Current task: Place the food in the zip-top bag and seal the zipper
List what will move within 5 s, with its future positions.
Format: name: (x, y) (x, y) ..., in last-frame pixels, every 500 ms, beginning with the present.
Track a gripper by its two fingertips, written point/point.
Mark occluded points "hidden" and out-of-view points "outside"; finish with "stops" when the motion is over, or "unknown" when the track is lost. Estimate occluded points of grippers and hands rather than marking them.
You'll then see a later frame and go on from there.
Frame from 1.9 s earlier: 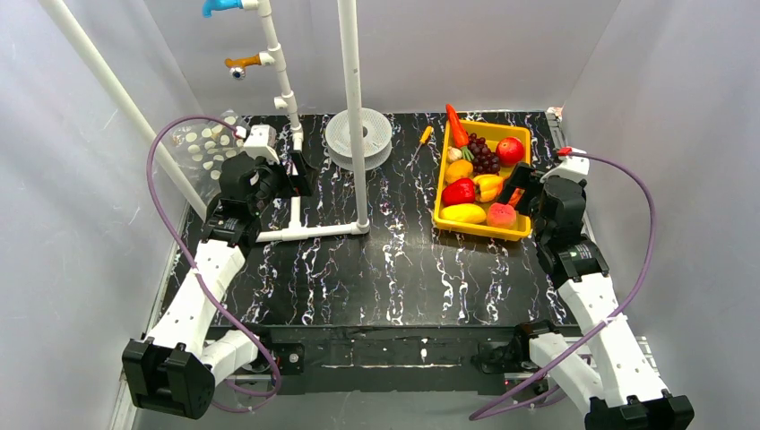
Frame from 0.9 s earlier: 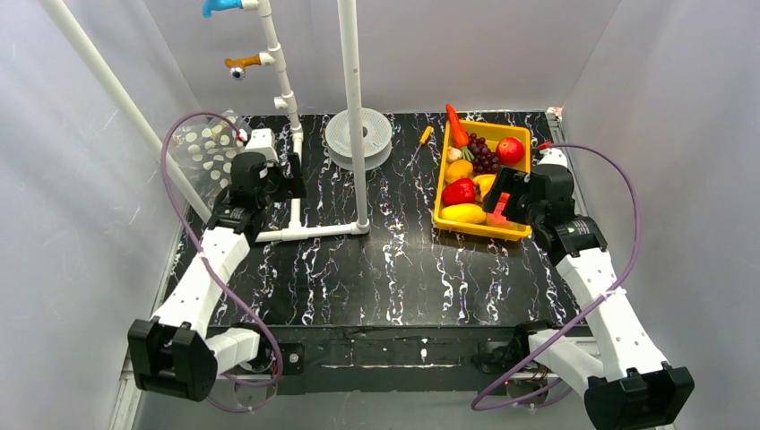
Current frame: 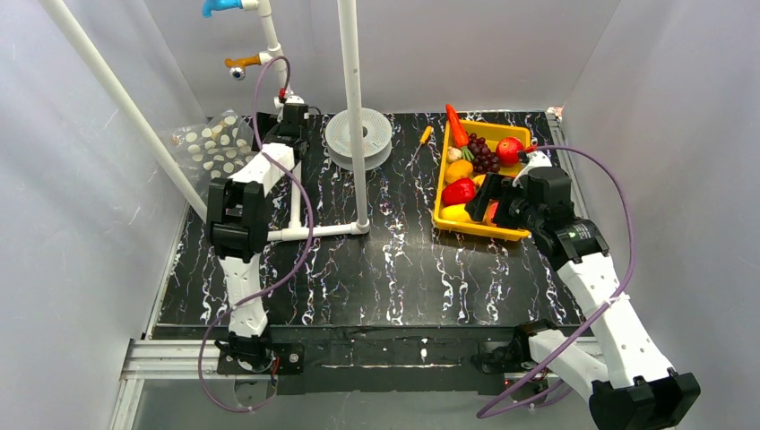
clear dotted zip-top bag: (208, 152) (208, 152) (210, 158) (229, 171) (253, 182) (281, 198) (316, 245) (325, 254) (320, 247) (335, 252) (334, 249)
robot's left gripper: (254, 140)/(284, 145) (231, 120)/(258, 127) (206, 125)/(233, 129) (224, 143)/(224, 143) (245, 147)/(245, 147) (275, 184)/(275, 184) (311, 234)/(311, 234) (304, 229)/(304, 229) (294, 231)/(294, 231) (285, 244)/(296, 221) (314, 245)/(343, 255)
robot's right gripper: (467, 205)/(499, 211) (458, 209)/(491, 215) (452, 211)/(484, 216) (453, 210)/(485, 214) (451, 211)/(483, 215) (423, 233)/(454, 229) (384, 285)/(409, 269) (352, 301)/(372, 277) (334, 283)/(346, 268) (335, 265)/(336, 264) (352, 254)/(353, 254)

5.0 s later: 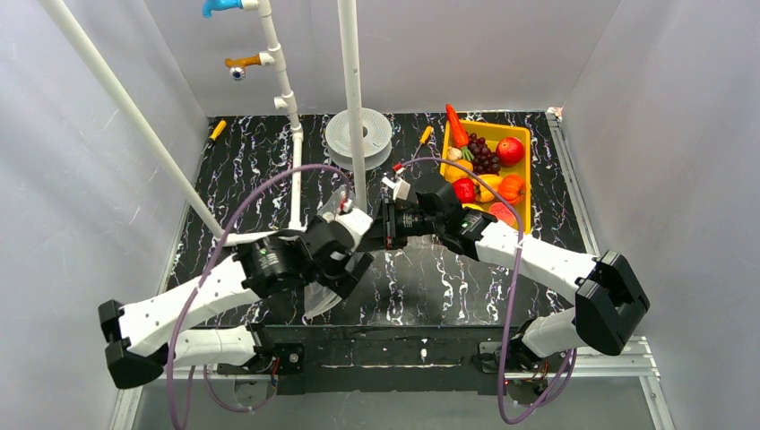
clear dotted zip-top bag: (334, 249) (342, 249) (342, 256) (340, 255) (332, 264) (319, 259) (300, 263) (326, 262) (335, 260) stops
robot's left gripper: (324, 252)/(352, 278) (327, 253)/(354, 280) (326, 257)/(354, 283) (334, 270)/(345, 282) (328, 276)/(328, 276) (295, 269)/(295, 269) (299, 257)/(299, 257) (343, 255)/(343, 255) (345, 252)/(345, 252) (328, 256)/(337, 259) (310, 251)/(310, 251)
robot's right gripper: (356, 248)/(357, 248) (359, 246)/(360, 247) (358, 246)/(360, 247) (357, 247)/(360, 248) (352, 252)/(370, 255) (350, 243)/(369, 239) (349, 250)/(370, 247) (357, 270)/(373, 265) (353, 266)/(359, 264) (347, 262)/(347, 262) (363, 262)/(363, 262)

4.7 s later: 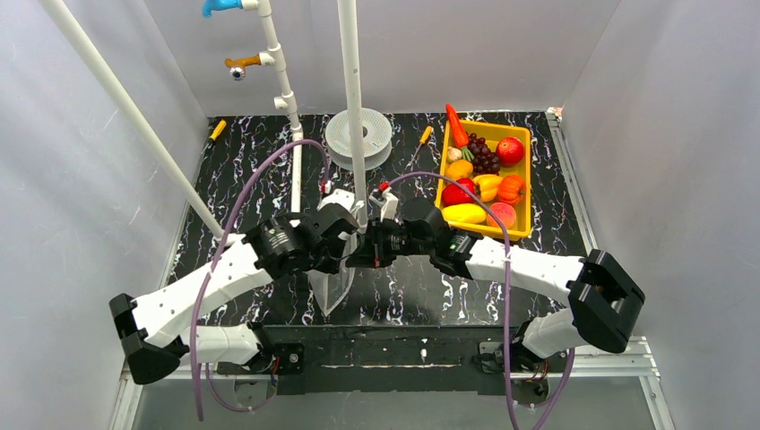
robot's left gripper: (328, 256)/(334, 258) (310, 252)/(310, 252) (323, 258)/(323, 258) (328, 255)/(328, 255) (335, 258)/(335, 258) stops
robot's right gripper: (346, 263)/(346, 263) (366, 263)/(366, 263) (363, 265)/(365, 264) (385, 241)/(402, 236) (447, 184)/(470, 193) (460, 117)/(488, 119) (458, 132)/(481, 129) (453, 135)/(472, 132) (452, 131)/(467, 128) (452, 137)/(465, 135) (454, 129)/(469, 126)

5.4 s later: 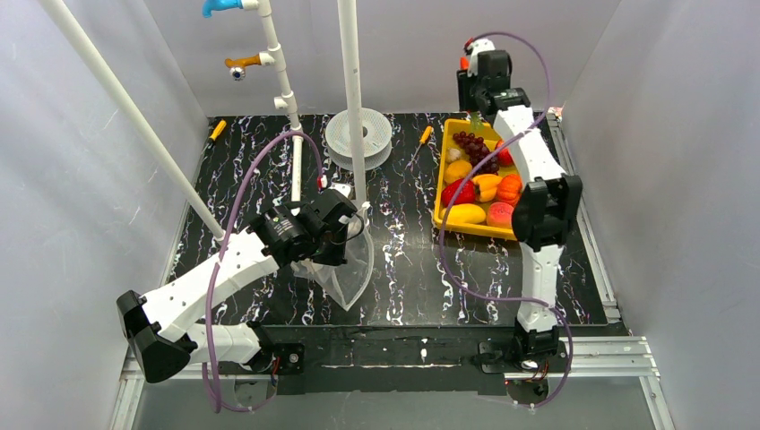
toy carrot with green top: (469, 94) (450, 159) (408, 226) (392, 235) (378, 240) (366, 243) (369, 240) (363, 244) (359, 242) (360, 243) (343, 261)
robot's left gripper: (341, 256)/(341, 256) (351, 255)/(351, 255) (350, 257)/(350, 257) (353, 252)/(353, 252) (354, 254)/(354, 254) (357, 256)/(357, 256) (353, 256)/(353, 256) stops
robot's right gripper: (463, 100)/(478, 97) (438, 168)/(451, 169) (400, 243)/(410, 238) (386, 273)/(396, 266) (368, 262)/(381, 258) (353, 252)/(366, 250) (359, 250)/(373, 248) (349, 258)/(361, 257) (348, 252)/(362, 252) (343, 249)/(358, 246) (343, 248)/(367, 241)

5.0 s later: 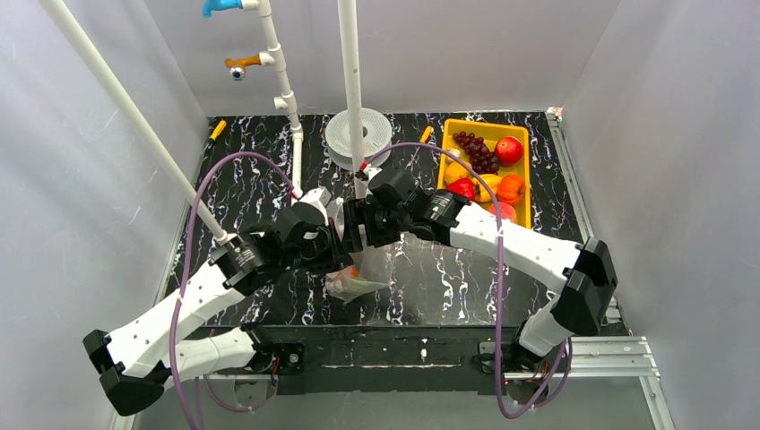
small orange toy pumpkin: (511, 189) (511, 189) hidden hidden hidden hidden (508, 190) (505, 188) (500, 183) (446, 204) (395, 227)
robot's left gripper: (352, 259)/(352, 259) (342, 251)/(342, 251) (334, 244)/(334, 244) (337, 243)/(337, 243) (338, 249)/(338, 249) stops
robot's right gripper: (340, 249)/(366, 243) (352, 242)/(372, 233) (389, 217)/(410, 207) (435, 201)/(460, 203) (469, 191)/(499, 201) (501, 175)/(530, 186) (502, 178)/(527, 187) (503, 177)/(523, 184) (486, 171)/(505, 177) (426, 204)/(441, 203) (377, 233)/(384, 222)

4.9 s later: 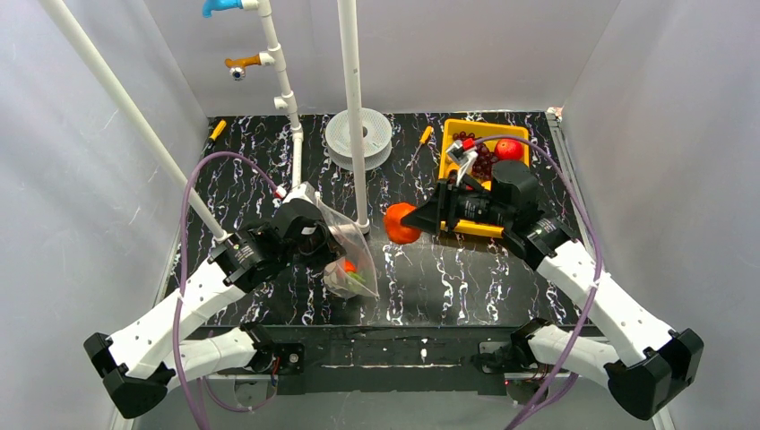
small orange toy pumpkin: (403, 223) (375, 237) (358, 246) (361, 252) (360, 260) (356, 263) (353, 266) stops
robot's right gripper: (402, 218)/(412, 211) (363, 242)/(370, 231) (349, 245)/(367, 234) (352, 244)/(372, 233) (342, 252)/(371, 233) (364, 227)/(398, 207) (426, 197)/(462, 192) (478, 205)/(513, 212) (484, 210)/(518, 218) (490, 206)/(523, 214) (490, 212)/(518, 219)

